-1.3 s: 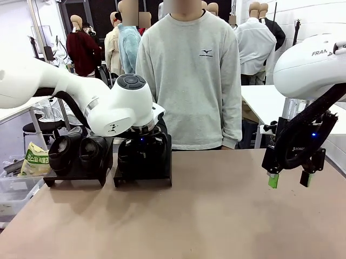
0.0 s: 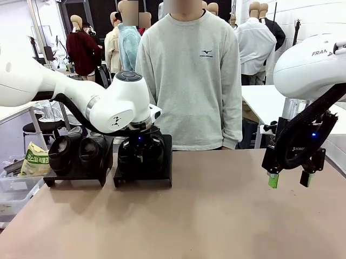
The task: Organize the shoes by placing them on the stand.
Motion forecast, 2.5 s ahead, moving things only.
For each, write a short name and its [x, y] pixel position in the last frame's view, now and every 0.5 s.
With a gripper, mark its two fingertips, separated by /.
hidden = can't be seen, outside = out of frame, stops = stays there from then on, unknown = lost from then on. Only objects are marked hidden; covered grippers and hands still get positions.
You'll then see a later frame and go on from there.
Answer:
robot's left gripper: [146, 160]/[143, 161] [153, 155]/[139, 156] [158, 145]/[134, 147] stops

